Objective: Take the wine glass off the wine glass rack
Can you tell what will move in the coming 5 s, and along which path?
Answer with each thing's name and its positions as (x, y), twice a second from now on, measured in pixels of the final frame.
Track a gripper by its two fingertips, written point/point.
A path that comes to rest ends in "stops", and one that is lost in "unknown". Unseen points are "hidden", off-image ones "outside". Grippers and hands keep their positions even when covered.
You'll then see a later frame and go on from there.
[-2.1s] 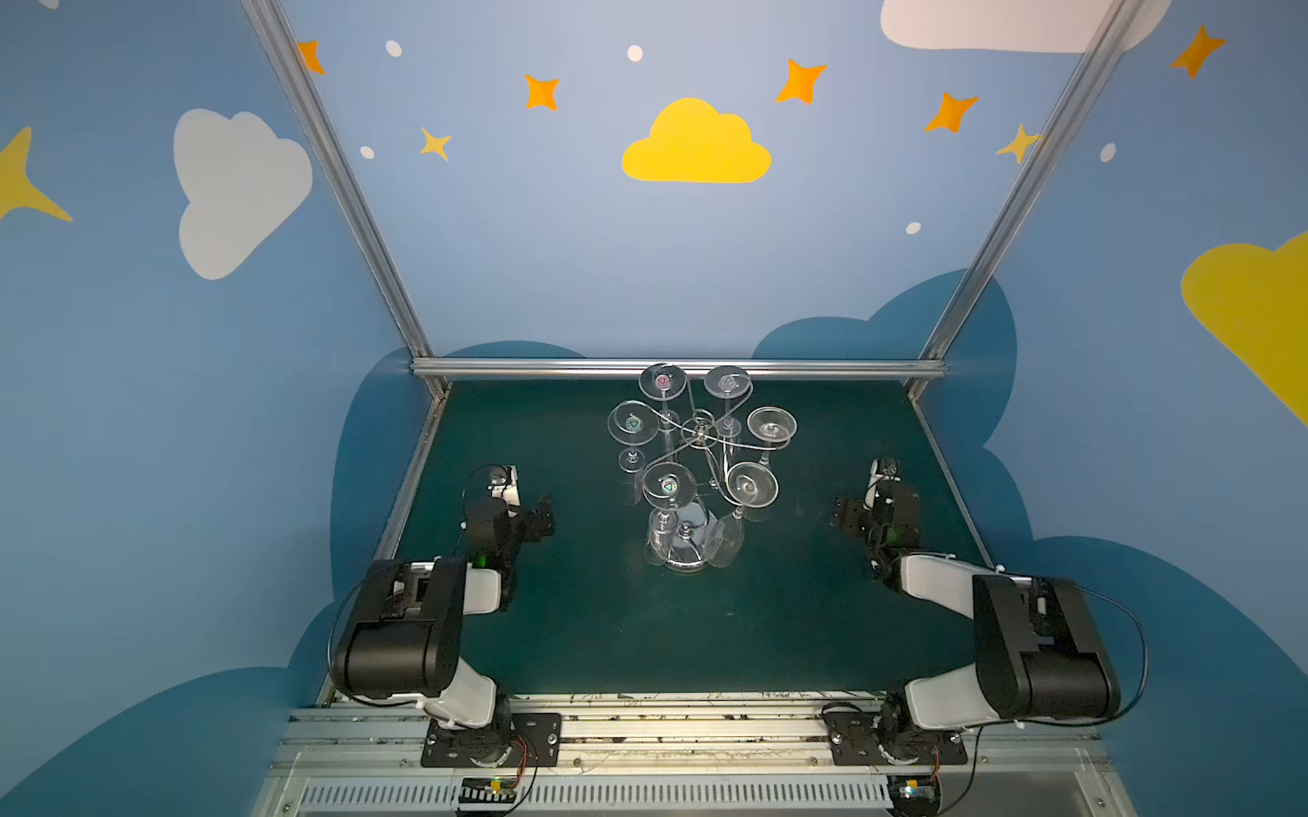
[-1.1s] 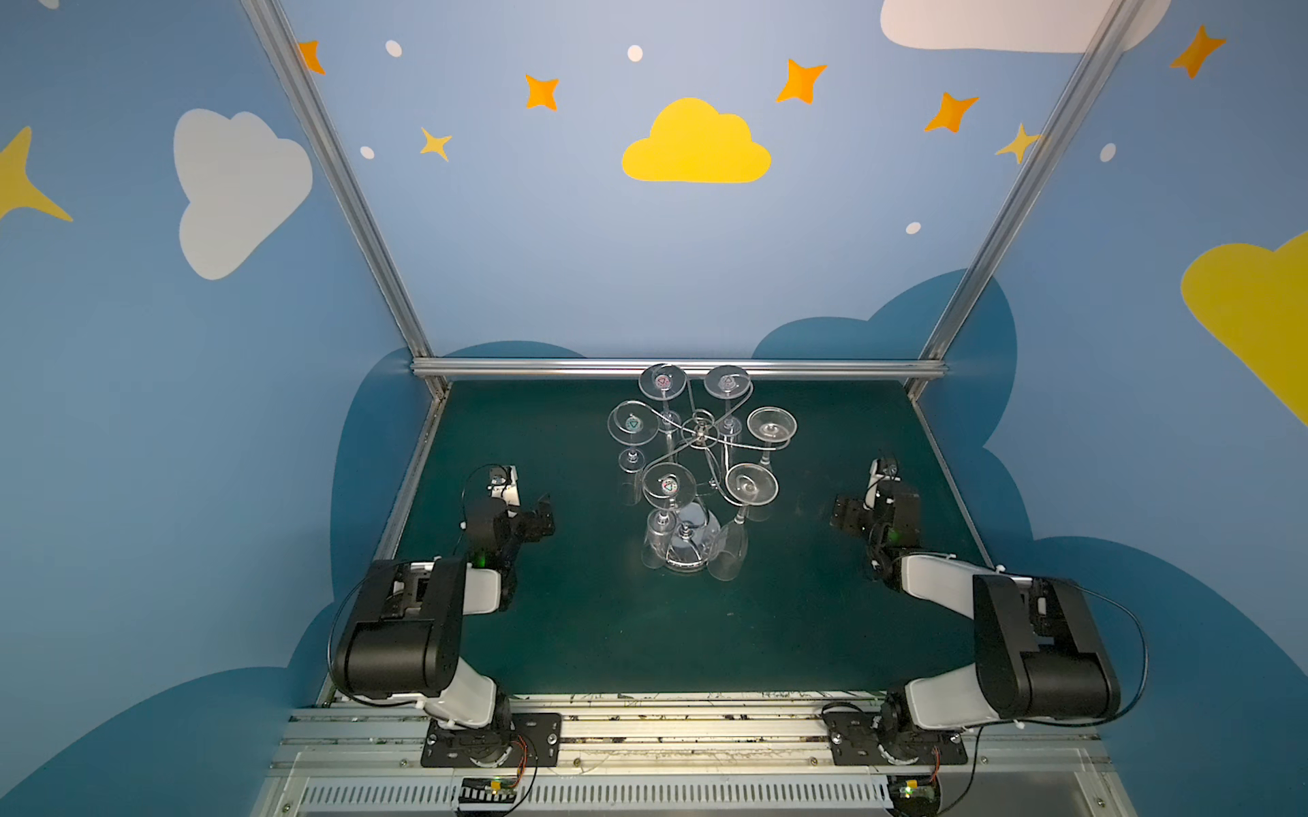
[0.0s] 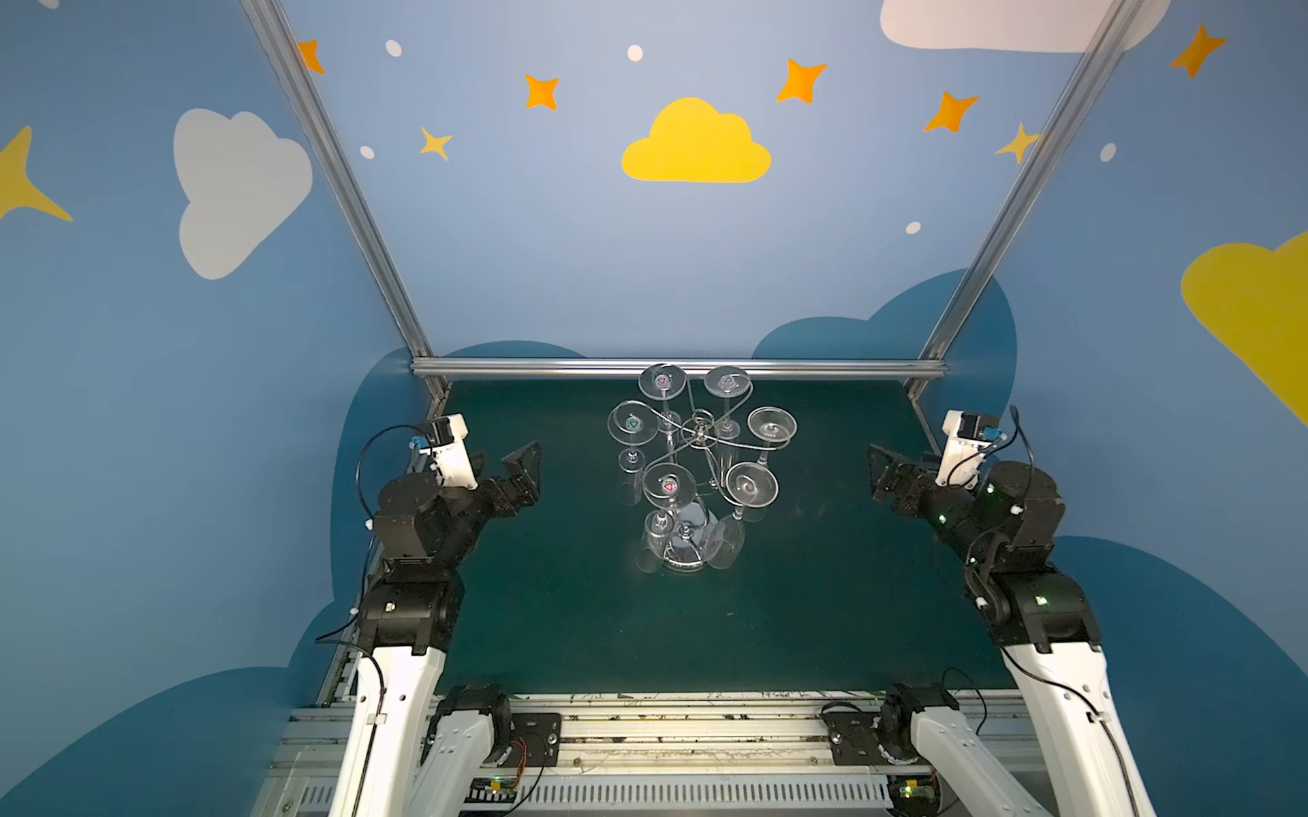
left gripper: (540, 443)/(535, 441) (594, 486)/(592, 482) (628, 508)/(625, 501) (679, 518)/(675, 508) (684, 507)/(677, 498) (676, 507)/(670, 498) (674, 506)/(668, 498) stops
right gripper: (867, 447)/(871, 443) (844, 498)/(847, 494) (839, 512)/(841, 508) (842, 515)/(844, 510) (844, 517)/(846, 513) stops

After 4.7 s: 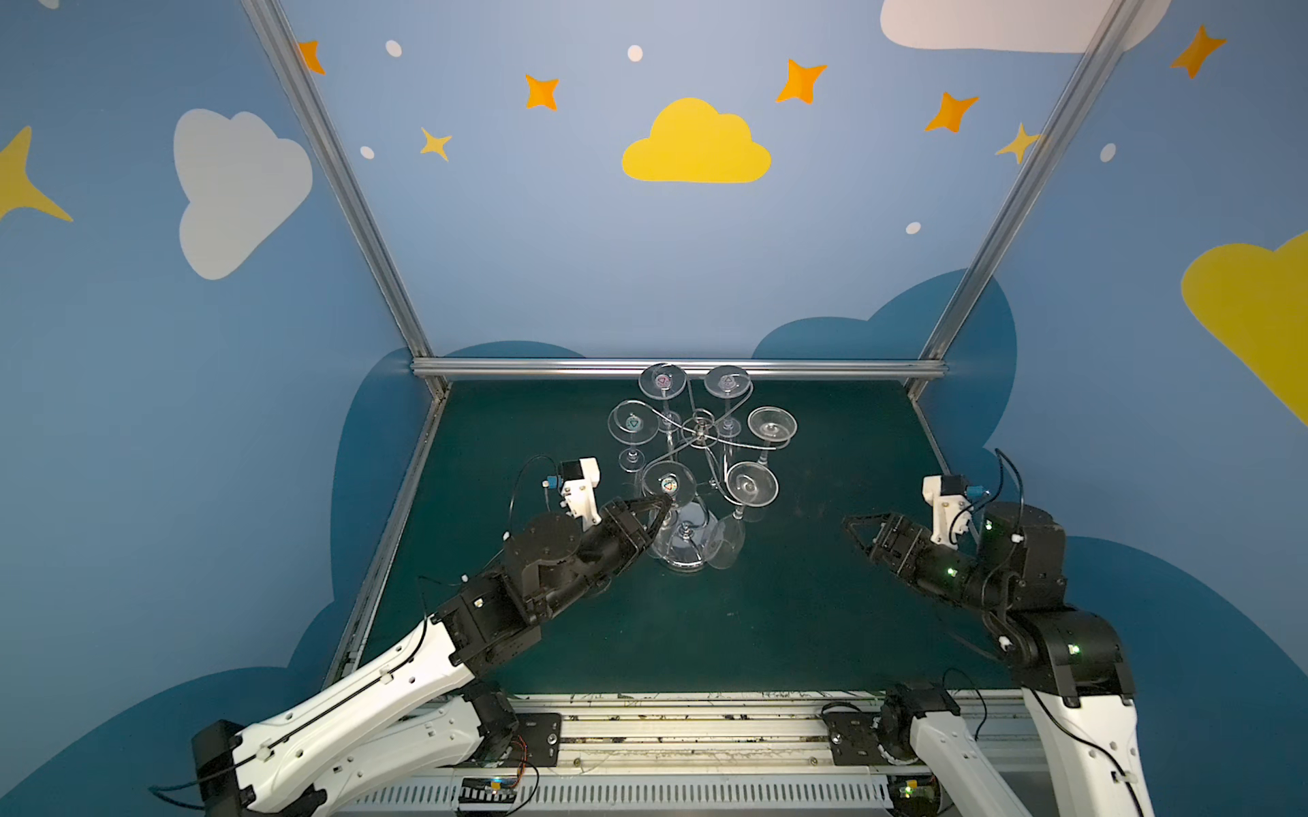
clear straight-sided champagne flute: (664, 517) (664, 513) (659, 501) (652, 491) (650, 482) (678, 490) (681, 513) (598, 527) (562, 476) (588, 395) (650, 353)
left gripper: (672, 498)/(670, 494) (672, 494)/(670, 490) (666, 482)/(664, 478) (658, 470)/(656, 466) (660, 460)/(658, 456) (687, 466)/(685, 462) (690, 492)/(688, 488) (612, 519)/(610, 515) (590, 502)/(587, 497) (635, 464)/(632, 460) (695, 460)/(693, 458)
right gripper: (844, 525)/(846, 521) (846, 525)/(848, 521) (845, 523)/(847, 519) (845, 521)/(847, 517) (848, 521)/(850, 517) (848, 521)/(850, 517) (848, 521)/(850, 517) (849, 513)/(851, 509) (851, 497)/(853, 492) (853, 469)/(855, 463) (846, 408)/(848, 400)

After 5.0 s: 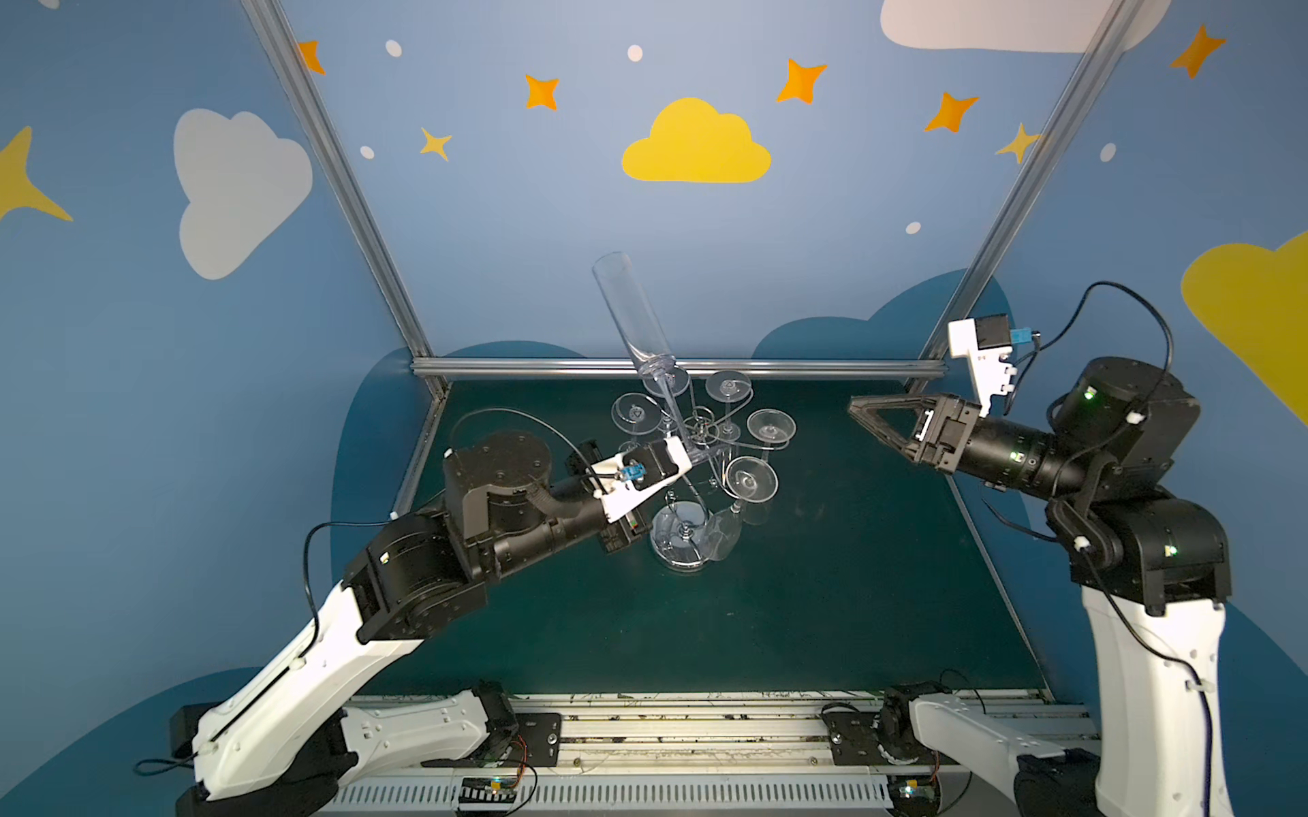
clear straight-sided champagne flute: (650, 353) (699, 369) (738, 382) (736, 383) (738, 386) (742, 391) (747, 395) (730, 409) (701, 434) (695, 439) (692, 442)
left gripper: (695, 460)/(693, 458) (718, 478)/(717, 479) (735, 490)/(735, 495) (733, 480)/(733, 488) (732, 463)/(726, 465) (732, 434)/(712, 416) (732, 406)/(698, 367) (725, 399)/(696, 367) (725, 384)/(703, 371) stops
right gripper: (846, 408)/(848, 400) (783, 429)/(786, 421) (731, 446)/(735, 438) (726, 452)/(730, 445) (725, 457)/(729, 451) (728, 462)/(732, 456) (731, 467)/(735, 461) (720, 479)/(724, 473) (699, 500)/(703, 494) (695, 504)/(699, 498) (689, 509)/(710, 484)

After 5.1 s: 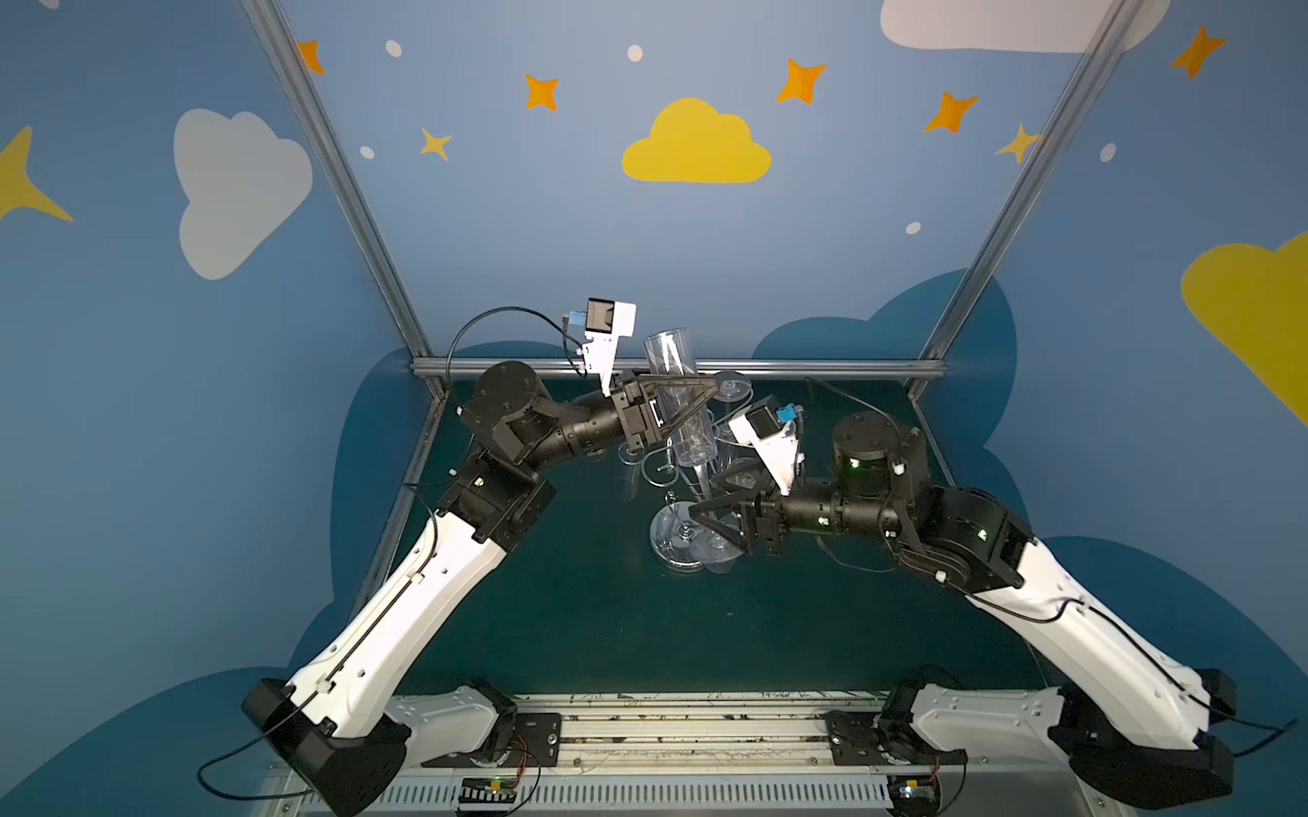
clear straight-sided champagne flute: (691, 443) (625, 455) (550, 461) (534, 438) (536, 418) (564, 408) (576, 408) (583, 411) stops
left gripper: (717, 380)/(703, 374) (658, 404)/(642, 398) (578, 417)/(563, 414) (563, 391)/(542, 394) (557, 375)/(529, 377) (580, 372)/(555, 374) (593, 380)/(568, 380) (601, 390)/(576, 388) (611, 402)/(578, 394) (600, 396)/(569, 388) (567, 399)/(546, 398)
right gripper: (687, 511)/(713, 480) (742, 498)/(777, 449) (792, 499)/(837, 460) (815, 500)/(862, 467) (829, 509)/(883, 484) (842, 496)/(864, 509) (840, 488)/(854, 510) (834, 482)/(848, 505) (830, 478)/(844, 500) stops

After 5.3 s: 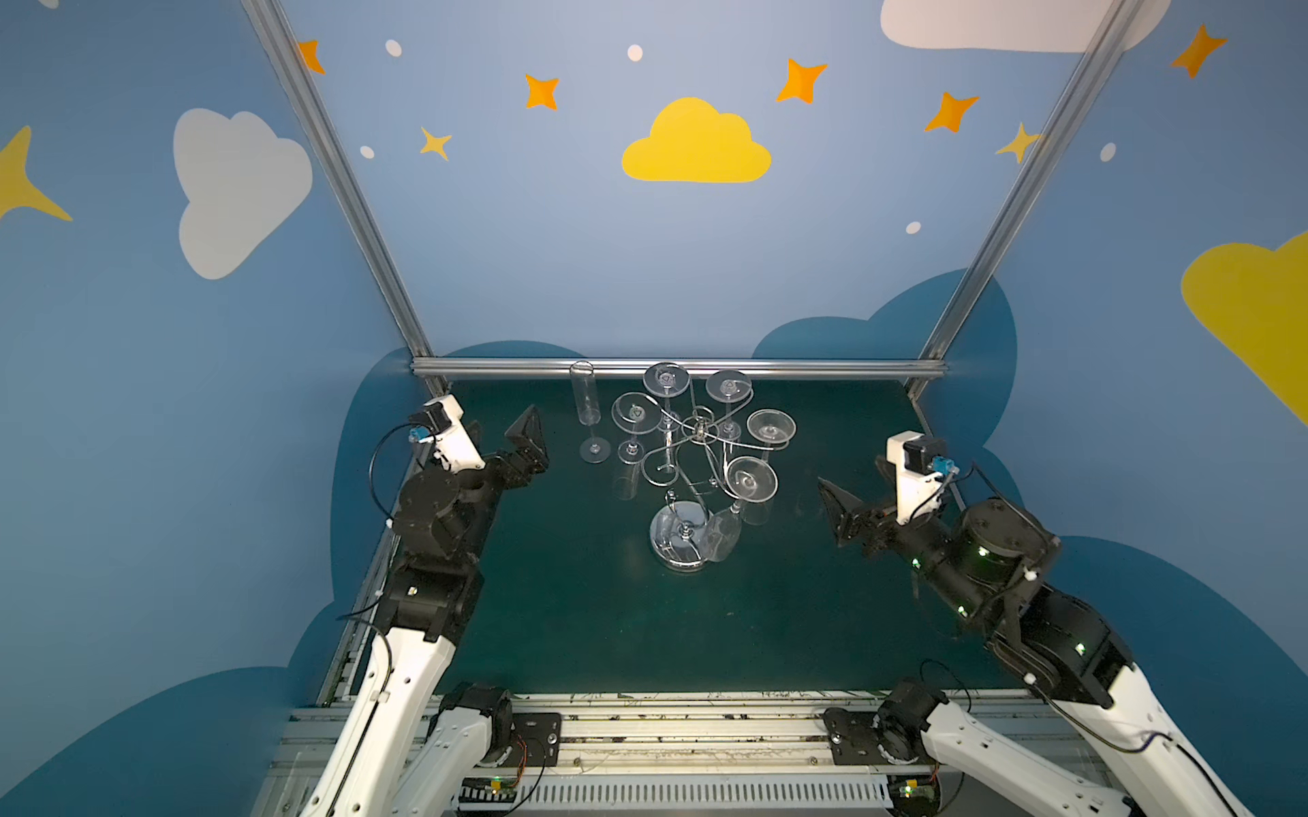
clear tulip-shaped wine glass: (736, 515) (736, 515) (736, 515) (736, 515) (736, 515) (736, 514) (736, 508) (738, 502) (739, 501) (732, 500) (723, 482)
left gripper: (535, 406)/(525, 415) (550, 468)/(543, 471) (554, 488)/(547, 493) (553, 499)/(546, 501) stops
right gripper: (815, 478)/(834, 502) (782, 458)/(791, 466) (770, 453)/(776, 448) (767, 463)/(773, 455) (762, 469)/(766, 462) (758, 474)/(760, 468) (756, 473)/(759, 469) (759, 467)/(761, 463) (760, 459)/(762, 455) (754, 455)/(756, 451) (743, 438)/(745, 434)

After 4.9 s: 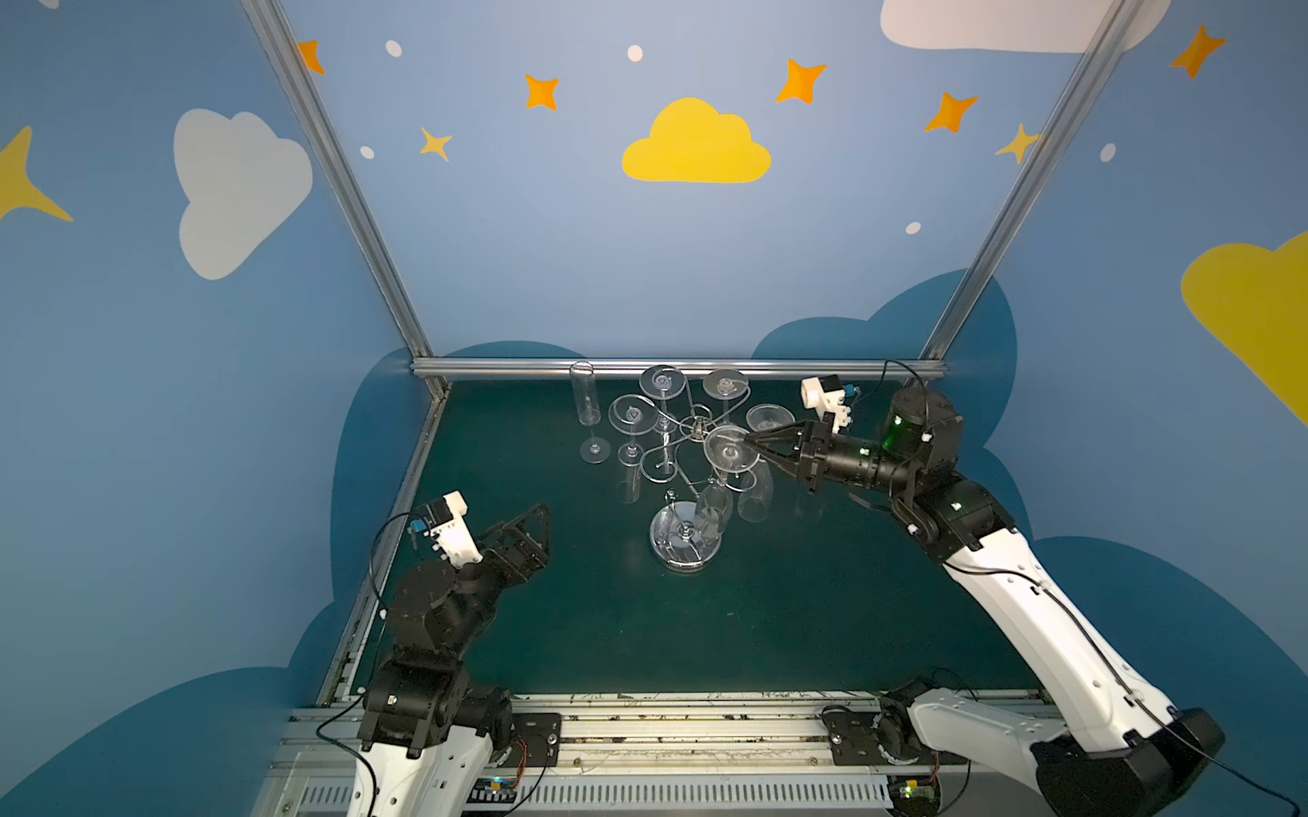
clear tulip-shaped wine glass: (721, 482) (730, 479) (758, 492) (811, 515) (883, 482) (868, 425) (814, 382) (744, 362) (685, 372) (645, 394) (630, 415)
left gripper: (548, 507)/(540, 507) (548, 510)/(540, 510) (548, 513)/(540, 513) (548, 511)/(540, 509) (546, 507)/(537, 507) (564, 491)/(542, 491) (592, 482)/(556, 475) (614, 477)/(588, 457) (626, 478)/(605, 451) (633, 487)/(618, 454) (650, 492)/(634, 466)
right gripper: (742, 439)/(744, 435) (750, 434)/(752, 430) (779, 451)/(781, 447) (820, 478)/(822, 474) (875, 462)/(877, 458) (844, 438)/(847, 433) (791, 435)/(793, 431) (724, 452)/(726, 447) (675, 476)/(677, 470) (647, 502)/(649, 496) (636, 523)/(638, 517)

